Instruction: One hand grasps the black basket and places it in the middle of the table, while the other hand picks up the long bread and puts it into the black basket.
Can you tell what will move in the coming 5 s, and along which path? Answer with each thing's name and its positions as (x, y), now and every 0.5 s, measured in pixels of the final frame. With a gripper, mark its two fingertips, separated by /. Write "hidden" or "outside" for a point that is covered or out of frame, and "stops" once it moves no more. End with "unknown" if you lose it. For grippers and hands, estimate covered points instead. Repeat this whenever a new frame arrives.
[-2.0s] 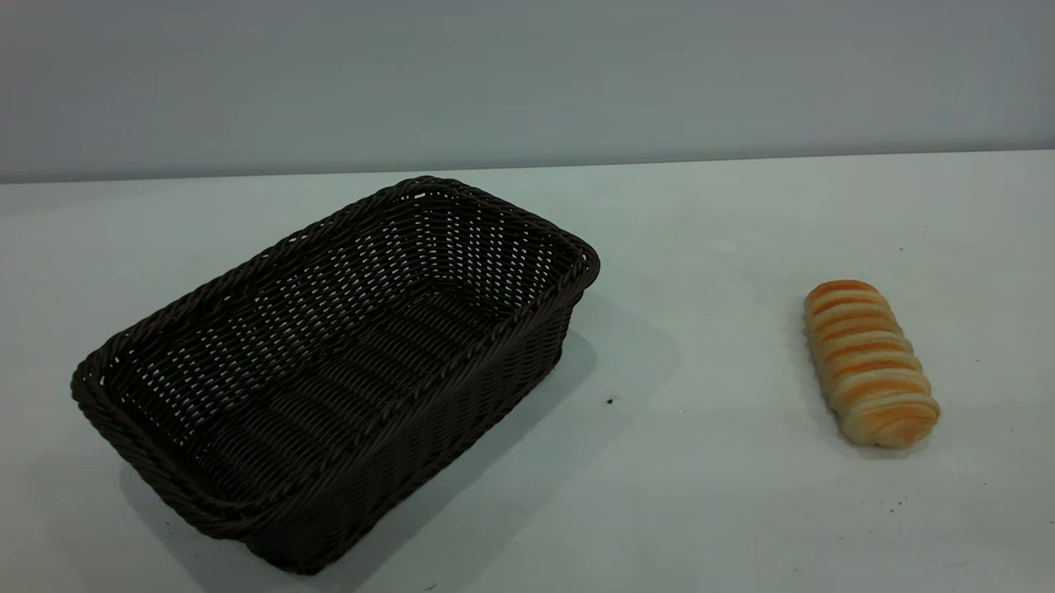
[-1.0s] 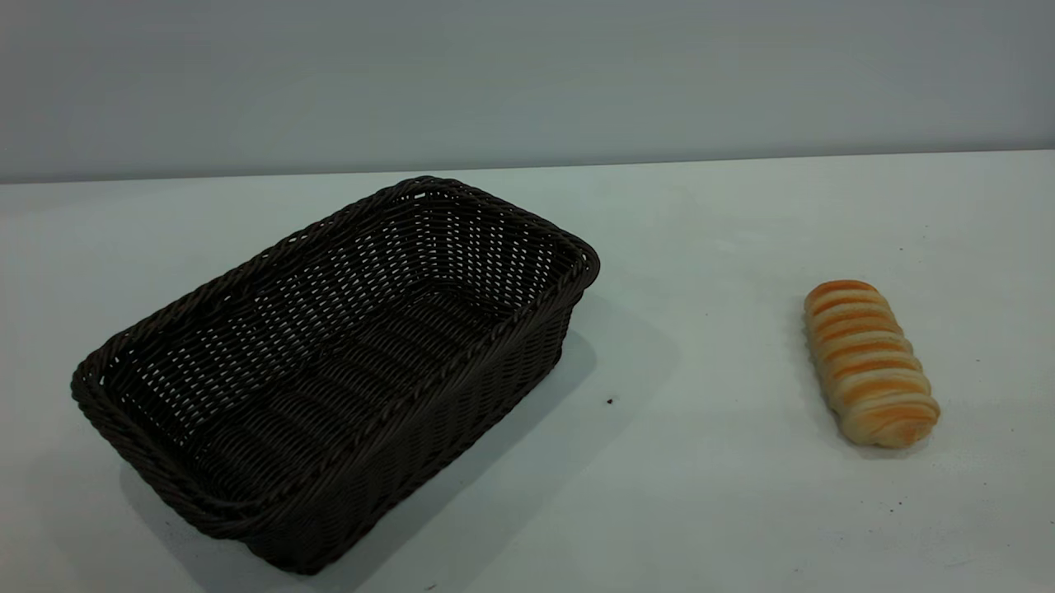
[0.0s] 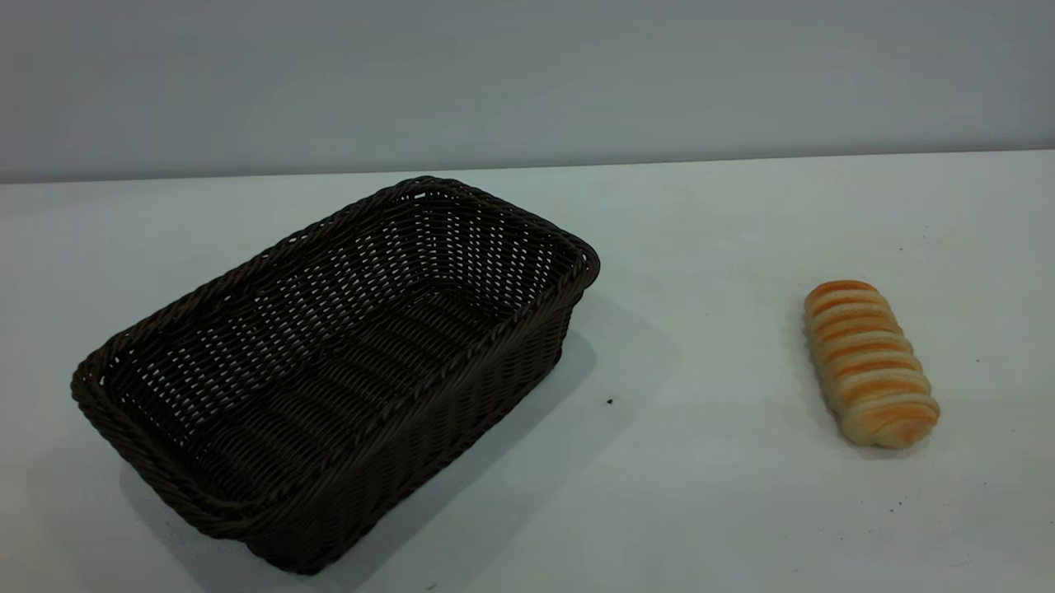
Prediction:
black wicker basket: (336, 372) (336, 372) (336, 372) (336, 372) (336, 372) (336, 372) (348, 371) (398, 366) (444, 333) (467, 351) (468, 354)
robot's left gripper: outside outside outside outside (34, 398)/(109, 359) (91, 431)/(157, 389) (111, 468)/(174, 427) (198, 482)/(217, 468) (271, 329)/(289, 323) (298, 359)/(315, 355) (271, 345)/(332, 327)

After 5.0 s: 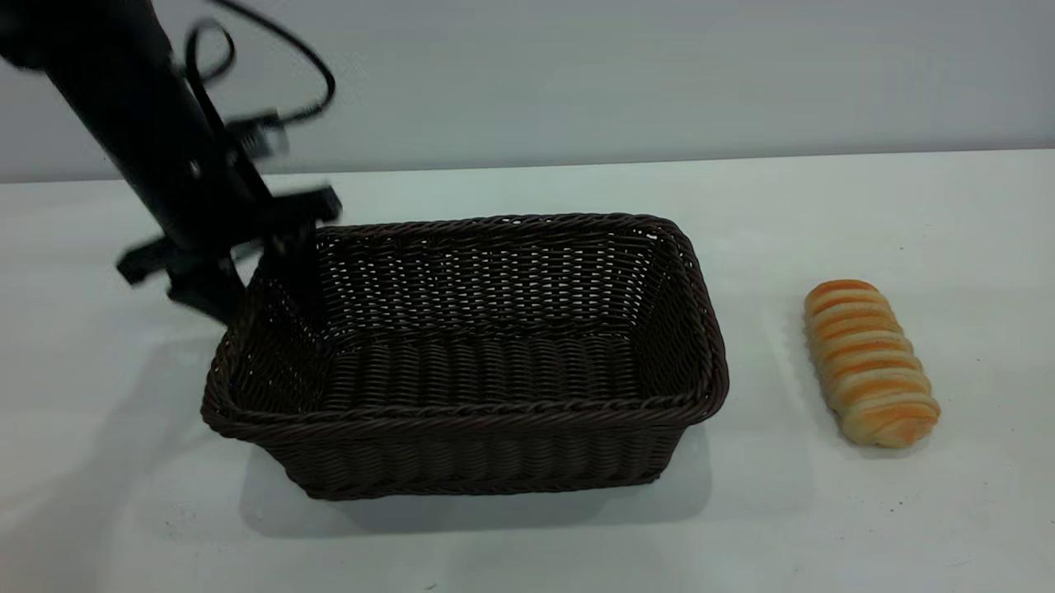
long striped bread: (870, 364) (870, 364) (870, 364) (871, 365) (869, 298) (768, 223) (546, 232) (581, 353) (585, 367) stops
robot's left gripper: (271, 345)/(332, 327) (185, 102)/(258, 80) outside outside outside outside outside outside outside outside outside
robot's right gripper: outside outside (954, 247)/(1017, 248) (874, 355)/(929, 352) (879, 381)/(889, 380) (803, 164)/(807, 164) (570, 237)/(584, 236) (660, 257)/(696, 256) outside outside outside

